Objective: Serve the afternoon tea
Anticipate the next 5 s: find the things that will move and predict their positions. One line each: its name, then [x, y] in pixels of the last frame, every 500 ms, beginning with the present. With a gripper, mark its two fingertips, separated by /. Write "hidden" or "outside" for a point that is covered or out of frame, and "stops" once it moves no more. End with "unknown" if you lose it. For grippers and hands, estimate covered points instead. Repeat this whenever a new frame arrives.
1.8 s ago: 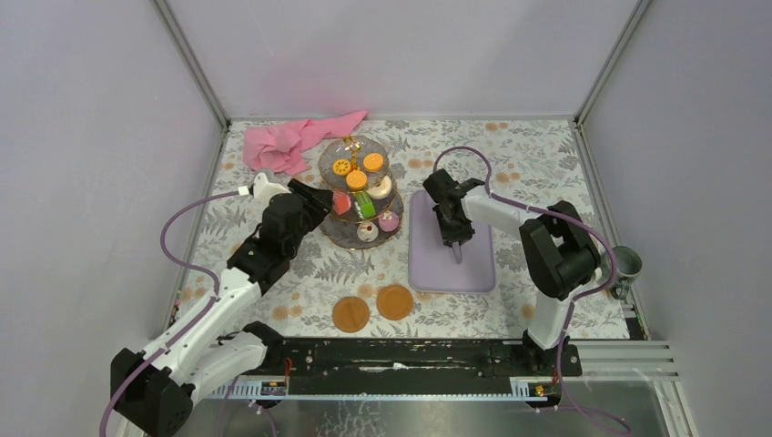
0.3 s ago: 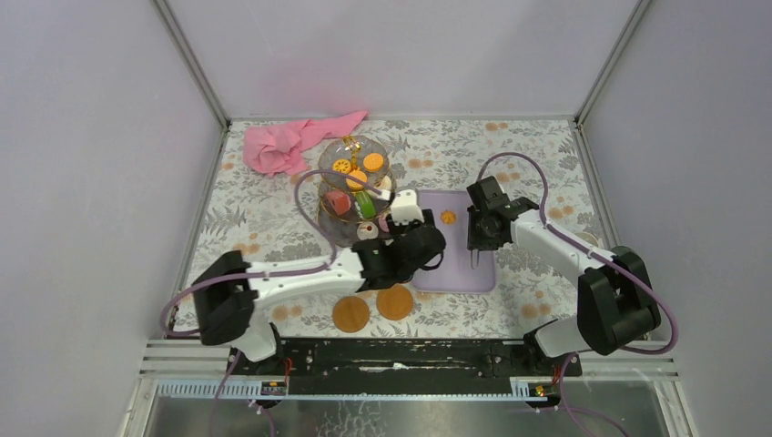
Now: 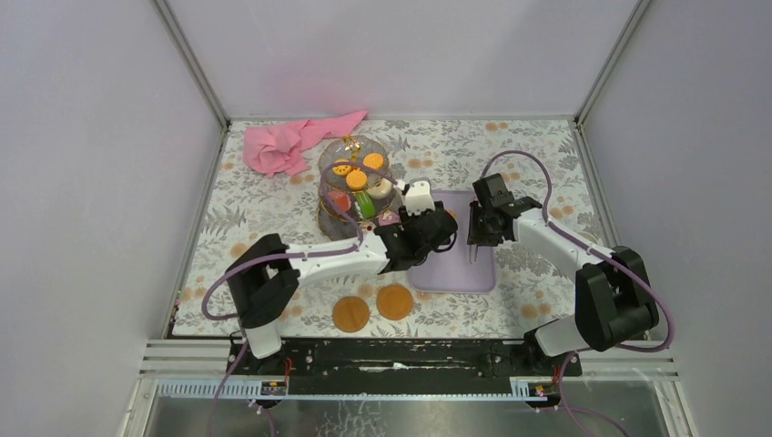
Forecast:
robot's left gripper: [422, 226]/[440, 223] [427, 207]/[444, 203] [429, 200]/[446, 197] [431, 200]/[448, 199] [432, 202]/[450, 201] [431, 203]/[448, 202] [430, 200]/[448, 198] [438, 202]/[455, 200] [436, 201]/[454, 198] [437, 205]/[454, 202] [440, 218]/[457, 215]

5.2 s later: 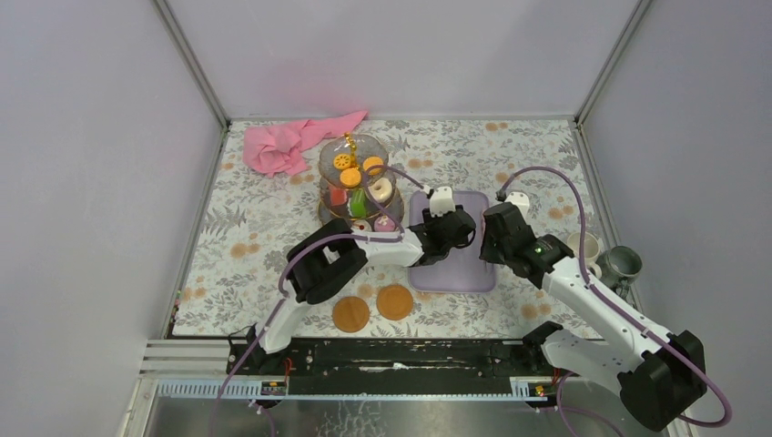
pink-tipped metal tongs: [487, 245] [492, 251] [493, 259] [484, 266] [476, 271] [473, 272] [470, 270] stops
robot's left gripper: [439, 227]/[457, 224] [443, 237]/[461, 235] [438, 223]/[458, 219] [428, 228]/[449, 224] [423, 235]/[443, 232] [420, 237]/[441, 234] [420, 237]/[441, 234] [414, 236]/[435, 232] stops
robot's right gripper: [484, 248]/[491, 249] [488, 257]/[496, 258] [488, 262]/[495, 262] [475, 272]/[485, 272] [467, 277]/[478, 277] [464, 281]/[476, 280] [463, 283]/[475, 282] [458, 273]/[471, 271] stops

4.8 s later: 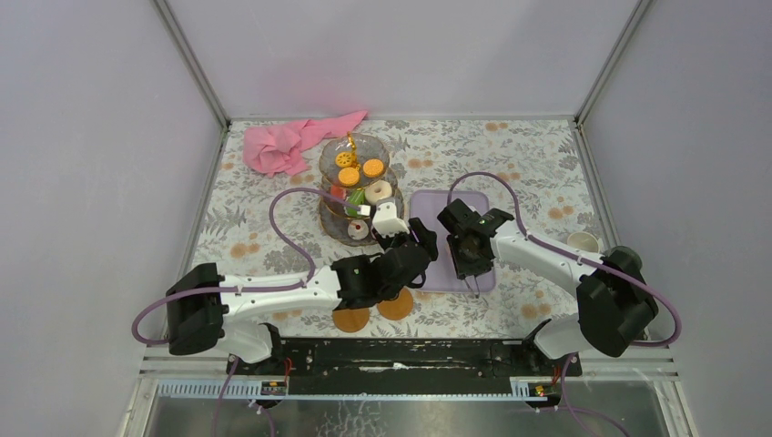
small orange pastry: hidden hidden [452, 241] [450, 226] [442, 195] [419, 154] [383, 133] [368, 135] [364, 138] [364, 145] [362, 155]
pink-tipped metal tongs: [467, 267] [467, 267] [466, 264] [465, 254] [457, 229] [434, 190] [400, 165] [385, 166] [381, 168] stops
robot's left gripper: [412, 236]/[433, 231] [411, 235]/[432, 230] [413, 237]/[434, 233] [404, 218]/[428, 214] [360, 171]/[386, 163] [324, 140]/[347, 126] [305, 136]/[326, 120] [300, 142]/[318, 126] [299, 147]/[317, 131] stops
robot's right gripper: [463, 277]/[473, 274] [463, 275]/[473, 272] [463, 272]/[473, 270] [462, 262]/[472, 260] [454, 235]/[464, 233] [433, 193]/[444, 191] [393, 170]/[404, 168] [379, 173]/[390, 170] stops

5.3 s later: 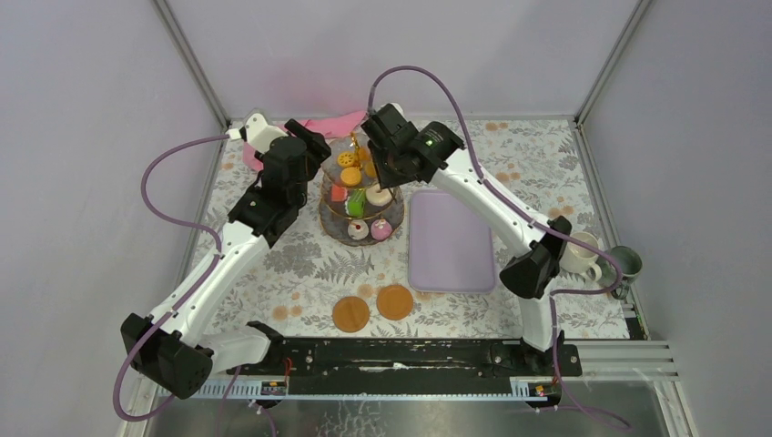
three-tier dessert stand: [361, 193] [361, 193] [361, 193] [361, 193] [361, 193] [361, 193] [361, 193] [361, 193] [359, 192] [346, 184] [328, 174]
small orange pastry: [362, 155] [362, 155] [362, 155] [362, 155] [362, 155] [362, 155] [362, 155] [362, 155] [359, 153] [344, 146] [323, 137]
pink-tipped metal tongs: [384, 174] [418, 190] [453, 206] [451, 231] [448, 244] stops
robot's left gripper: [299, 149]/[317, 133] [298, 149]/[316, 134] [294, 156]/[313, 141] [292, 169]/[311, 154] [290, 174]/[309, 159] [288, 179]/[307, 164] [285, 183]/[304, 169] [279, 186]/[298, 171] [274, 188]/[292, 173] [269, 187]/[287, 171] [263, 186]/[281, 169]
robot's right gripper: [384, 181]/[395, 178] [400, 175]/[410, 173] [448, 211]/[459, 209] [449, 237]/[459, 237] [439, 246]/[457, 244] [437, 239]/[458, 237] [429, 232]/[435, 231] [412, 233]/[412, 233] [400, 229]/[400, 229] [389, 224]/[389, 224] [371, 210]/[371, 210]

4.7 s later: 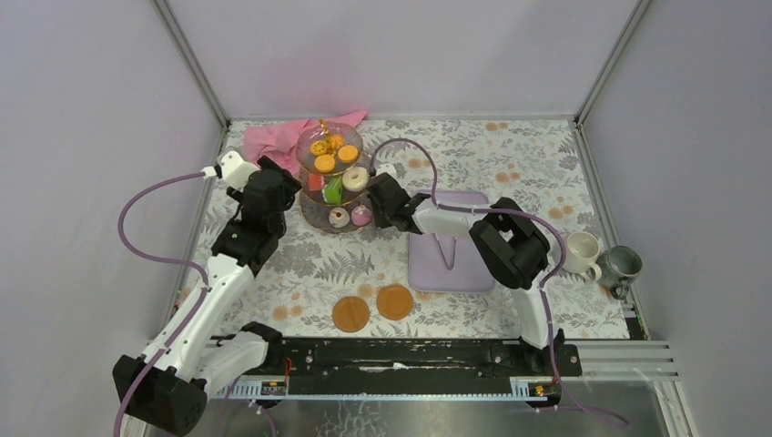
three-tier dessert stand: [338, 179] [319, 170] [312, 167] stops
lavender tray: [451, 241] [451, 241] [451, 241] [451, 241] [451, 241] [451, 241] [451, 239] [448, 224] [446, 208] [450, 184] [455, 159]
small orange pastry: [334, 141] [314, 133] [306, 130] stops
pink-tipped metal tongs: [445, 246] [445, 246] [445, 246] [445, 246] [445, 246] [445, 246] [445, 244] [443, 227] [442, 210] [444, 183] [448, 156]
robot's left gripper: [266, 186]/[285, 170] [262, 185]/[279, 169] [258, 186]/[276, 169] [255, 189]/[273, 171] [252, 190]/[270, 172] [253, 190]/[271, 172] [253, 191]/[271, 174] [256, 194]/[273, 176] [259, 198]/[276, 181] [262, 202]/[280, 185] [267, 202]/[284, 186]
robot's right gripper: [379, 218]/[379, 218] [362, 205]/[362, 205] [355, 202]/[356, 201] [363, 204]/[371, 201] [388, 213]/[398, 210] [405, 227]/[415, 225] [406, 230]/[414, 228] [410, 229]/[411, 229] [410, 206]/[410, 206] [413, 167]/[413, 167] [416, 153]/[420, 152]

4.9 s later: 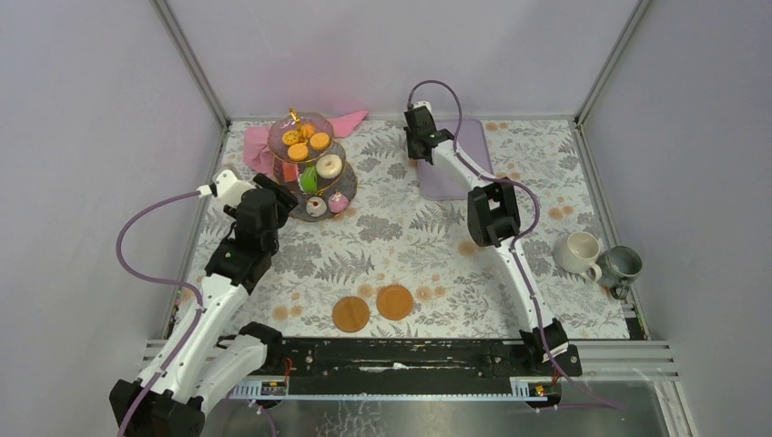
round wooden coaster: [394, 302] [394, 302] [394, 302] [394, 302] [394, 302] [395, 301] [395, 300] [398, 297] [412, 278] [421, 267] [427, 258]
robot's left gripper: [266, 202]/[284, 186] [265, 201]/[283, 184] [266, 203]/[283, 188] [273, 205]/[288, 192] [277, 205]/[292, 193] stops
robot's right gripper: [417, 153]/[418, 153] [417, 152]/[431, 150] [399, 194]/[406, 192] [401, 287]/[401, 287] [379, 314]/[379, 314] [373, 317]/[373, 317] [377, 322]/[377, 322] [380, 312]/[380, 312] [394, 285]/[394, 285] [400, 258]/[400, 258] [396, 248]/[399, 248]

